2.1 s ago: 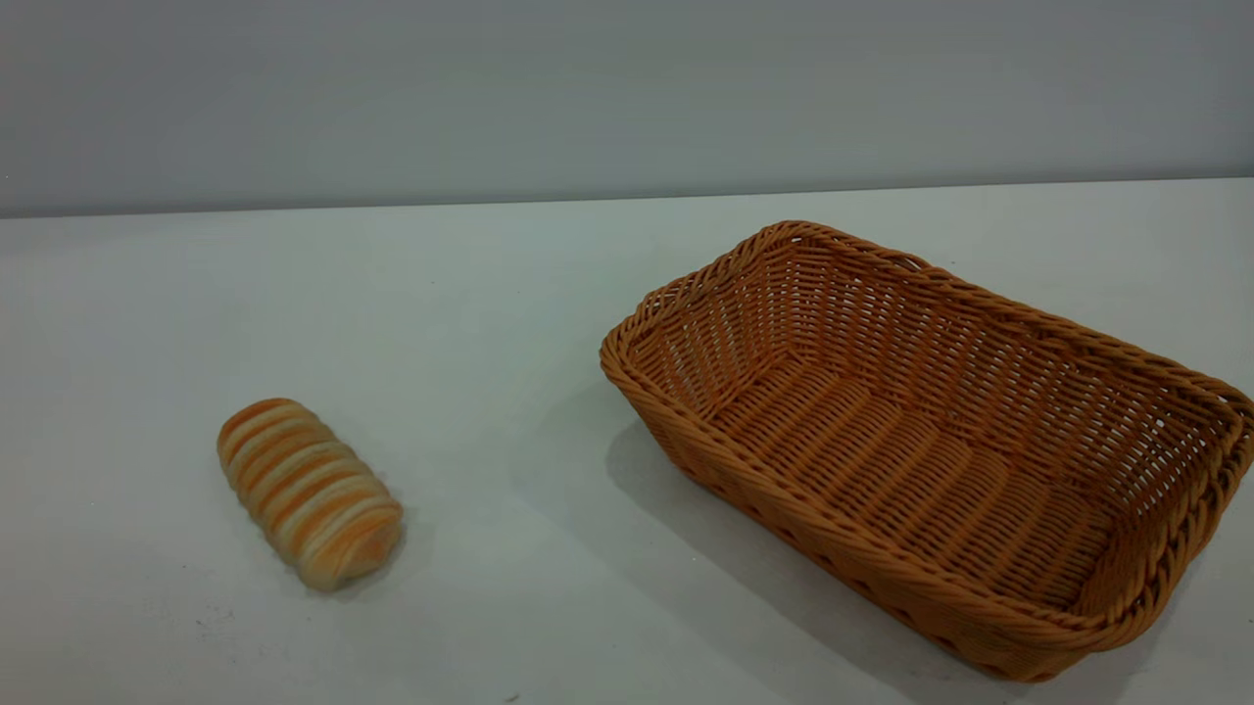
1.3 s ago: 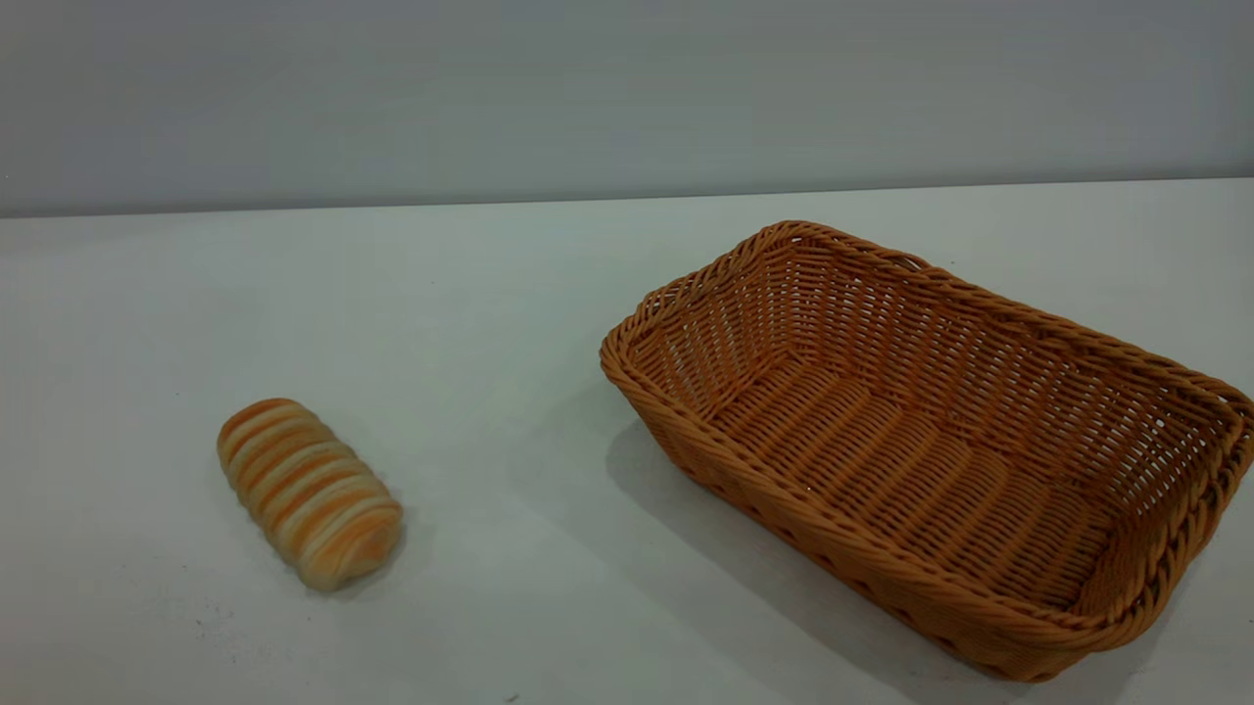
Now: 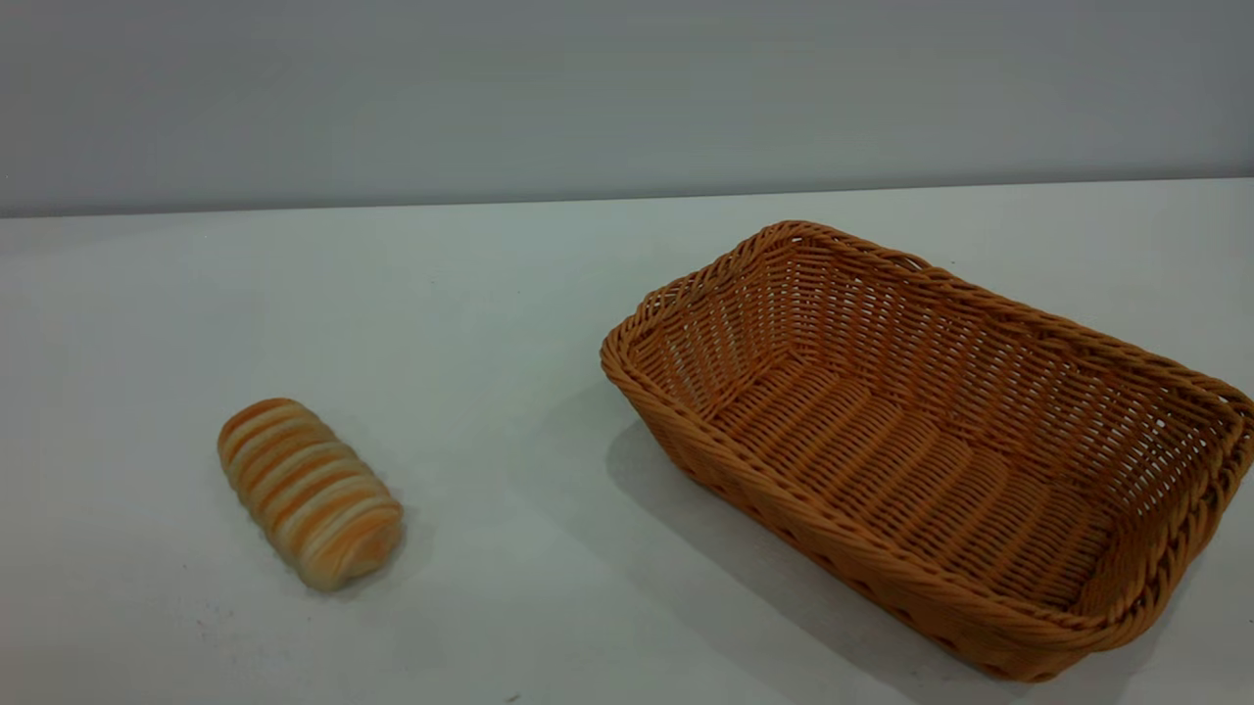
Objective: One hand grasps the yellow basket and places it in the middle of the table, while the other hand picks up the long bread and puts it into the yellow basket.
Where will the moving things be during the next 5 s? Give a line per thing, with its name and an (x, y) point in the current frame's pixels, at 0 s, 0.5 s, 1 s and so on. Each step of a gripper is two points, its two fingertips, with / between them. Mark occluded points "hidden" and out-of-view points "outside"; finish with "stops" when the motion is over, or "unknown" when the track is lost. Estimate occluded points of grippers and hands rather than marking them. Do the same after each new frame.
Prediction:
woven wicker basket: (929, 446) (929, 446) (929, 446) (929, 446) (929, 446) (929, 446) (918, 450) (856, 455) (739, 450) (659, 447) (656, 448)
robot's left gripper: outside outside outside outside outside outside outside outside outside outside outside/(60, 282)
robot's right gripper: outside outside outside (1133, 418)/(1243, 430) (1203, 436)/outside (1175, 489)/outside (1128, 553)/(1231, 583) (1148, 539)/(1158, 541) (935, 433)/(943, 434) (871, 427)/(929, 432) (866, 382)/(962, 370)

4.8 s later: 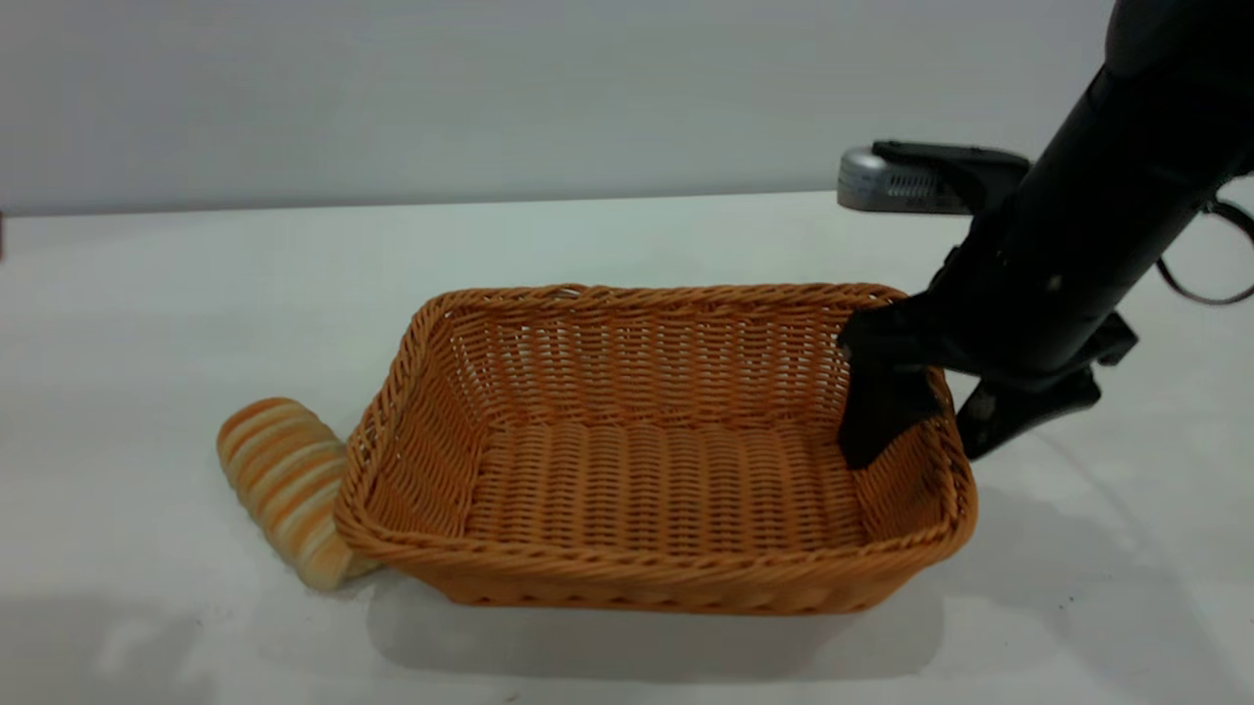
long striped bread: (310, 493) (310, 493) (310, 493) (310, 493) (313, 493) (285, 444) (410, 267) (545, 344) (600, 412) (608, 439) (611, 441)
robot's left gripper: outside (73, 386)/(171, 339) (187, 392)/(270, 351) (268, 444)/(343, 407) (305, 481)/(362, 455) (285, 415)/(293, 413) (419, 216)/(427, 214) (587, 301)/(595, 300) (565, 316)/(641, 321) (424, 87)/(503, 103) outside
robot's right gripper: (856, 449)/(956, 443) (888, 237)/(977, 225) (993, 66)/(1088, 61) outside outside outside outside outside outside outside outside

